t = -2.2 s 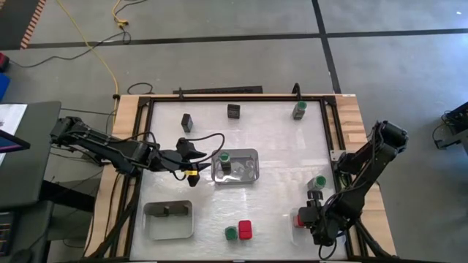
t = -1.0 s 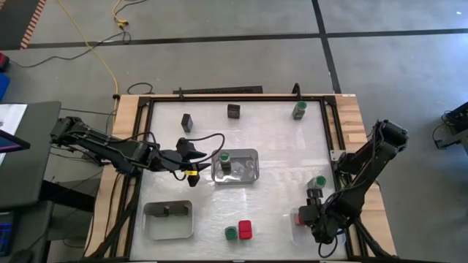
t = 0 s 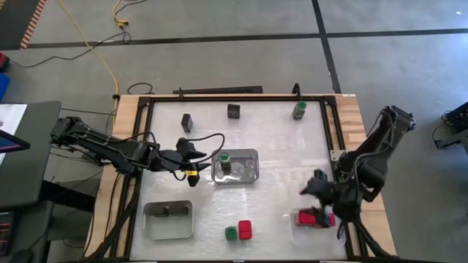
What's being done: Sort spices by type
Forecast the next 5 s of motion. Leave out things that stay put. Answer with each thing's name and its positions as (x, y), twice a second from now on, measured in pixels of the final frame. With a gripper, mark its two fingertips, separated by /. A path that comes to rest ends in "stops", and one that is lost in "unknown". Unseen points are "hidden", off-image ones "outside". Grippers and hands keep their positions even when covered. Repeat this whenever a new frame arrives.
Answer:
robot's left gripper: (207, 155)/(211, 164) (207, 157)/(210, 166) (200, 164)/(202, 173) (202, 168)/(203, 177) (216, 181)/(217, 192) (231, 205)/(232, 217) (233, 222)/(234, 234) (232, 229)/(233, 240) (232, 230)/(233, 241) (234, 225)/(236, 240) (236, 220)/(239, 238)
robot's right gripper: (298, 211)/(299, 193) (260, 183)/(267, 167) (243, 186)/(252, 172) (265, 188)/(279, 179) (279, 196)/(291, 184) (283, 200)/(293, 186) stops

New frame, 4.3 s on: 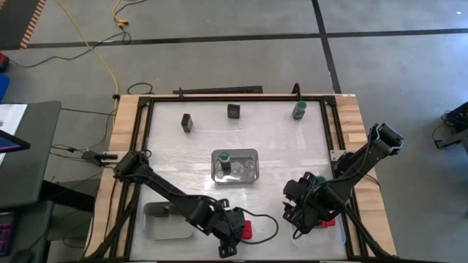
robot's left gripper: (234, 227)/(235, 238) (234, 221)/(237, 239) (236, 220)/(239, 239) (233, 227)/(237, 245) (232, 228)/(234, 246) (233, 229)/(233, 242) (223, 222)/(220, 232) (220, 219)/(214, 227) (215, 212)/(207, 219) (214, 214)/(204, 217) (215, 217)/(206, 220)
robot's right gripper: (283, 202)/(292, 186) (283, 202)/(292, 186) (283, 202)/(292, 187) (283, 203)/(291, 187) (282, 204)/(290, 189) (281, 205)/(289, 189) (280, 205)/(289, 189) (276, 200)/(287, 187) (273, 197)/(286, 188) (269, 192)/(283, 184) (270, 192)/(283, 183)

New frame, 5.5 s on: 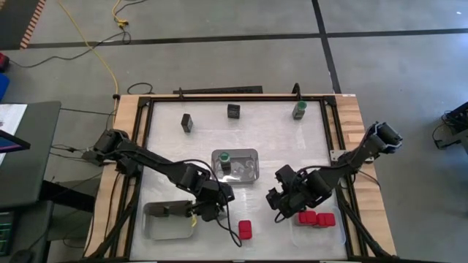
robot's left gripper: (221, 212)/(212, 216) (219, 208)/(209, 212) (218, 212)/(208, 215) (222, 205)/(210, 210) (224, 199)/(213, 206) (215, 192)/(209, 204) (218, 191)/(216, 204) (220, 188)/(220, 206) (230, 193)/(230, 211) (229, 201)/(225, 220) (226, 203)/(223, 221)

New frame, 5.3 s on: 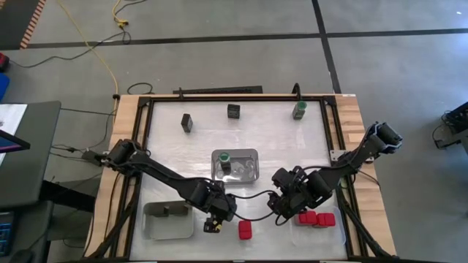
green-capped spice bottle: hidden hidden hidden (233, 202) hidden (242, 162) stops
robot's left gripper: (222, 202)/(220, 219) (222, 203)/(220, 216) (223, 203)/(222, 213) (236, 185)/(237, 196) (240, 153)/(240, 163) stops

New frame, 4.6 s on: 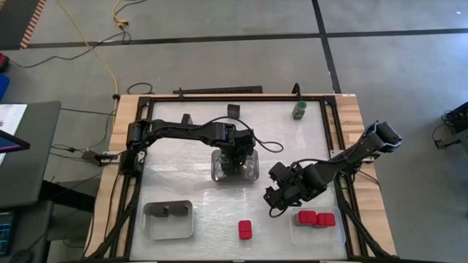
robot's left gripper: (240, 155)/(241, 165) (240, 153)/(241, 163) (240, 153)/(241, 164) (240, 152)/(241, 164) (240, 149)/(242, 162) (237, 146)/(241, 159) (239, 162)/(242, 176) (224, 146)/(224, 159) (192, 110)/(200, 118) (180, 113)/(189, 117) (182, 118)/(191, 122)
robot's right gripper: (266, 189)/(277, 177) (266, 189)/(277, 177) (266, 190)/(277, 178) (266, 190)/(277, 178) (266, 191)/(278, 179) (267, 192)/(278, 179) (267, 192)/(278, 180) (263, 187)/(275, 176) (260, 178)/(273, 169) (258, 175)/(272, 166) (258, 174)/(272, 166)

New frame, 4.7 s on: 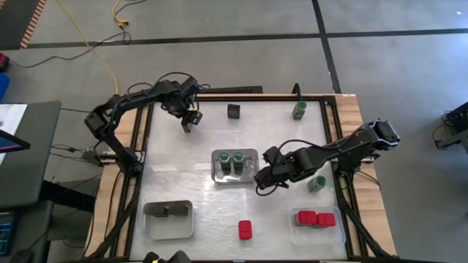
black spice tin: (186, 123) hidden hidden hidden (181, 205) (162, 224) stops
robot's left gripper: (182, 116)/(191, 120) (183, 119)/(191, 123) (187, 120)/(191, 122) (180, 143)/(183, 147) (172, 196)/(174, 202) (157, 223)/(157, 230) stops
robot's right gripper: (258, 175)/(272, 166) (258, 173)/(272, 165) (258, 174)/(272, 165) (260, 180)/(272, 170) (261, 188)/(272, 176) stops

